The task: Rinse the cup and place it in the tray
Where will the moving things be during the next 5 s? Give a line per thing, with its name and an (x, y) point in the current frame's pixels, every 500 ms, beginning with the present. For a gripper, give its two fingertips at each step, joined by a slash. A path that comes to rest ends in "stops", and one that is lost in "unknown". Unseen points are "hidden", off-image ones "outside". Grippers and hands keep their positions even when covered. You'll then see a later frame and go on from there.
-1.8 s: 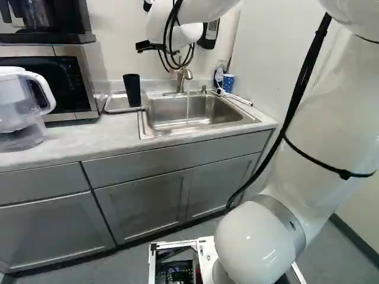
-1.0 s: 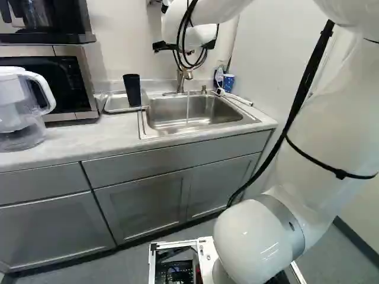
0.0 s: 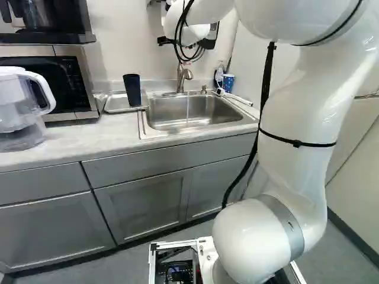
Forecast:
black robot gripper: (162, 47)/(189, 48) (162, 48)/(189, 49) (161, 50)/(188, 50) (160, 52)/(186, 52) (159, 53)/(185, 53) (159, 53)/(185, 54) (159, 54)/(185, 54) (159, 55)/(185, 56) (159, 58)/(185, 59) (159, 59)/(185, 60) (153, 57)/(180, 58)

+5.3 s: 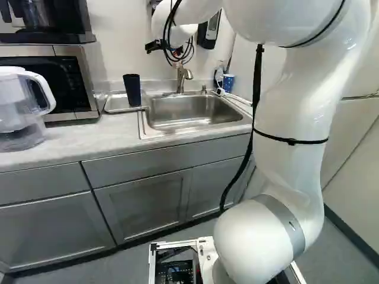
black robot gripper: (149, 55)/(176, 56) (146, 58)/(175, 59) (149, 67)/(180, 69) (155, 71)/(189, 75) (163, 73)/(198, 77) (169, 73)/(204, 79) stops

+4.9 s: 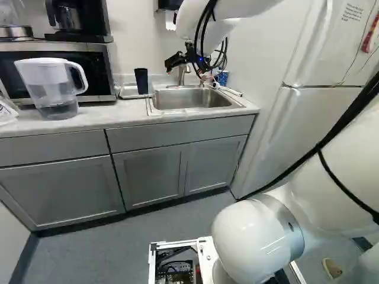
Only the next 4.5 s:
black robot gripper: (169, 73)/(204, 79) (169, 73)/(204, 79) (169, 73)/(204, 79) (169, 73)/(204, 79) (170, 75)/(205, 81) (172, 82)/(208, 87) (177, 91)/(214, 95) (184, 103)/(221, 107) (189, 116)/(227, 119) (192, 122)/(230, 126)

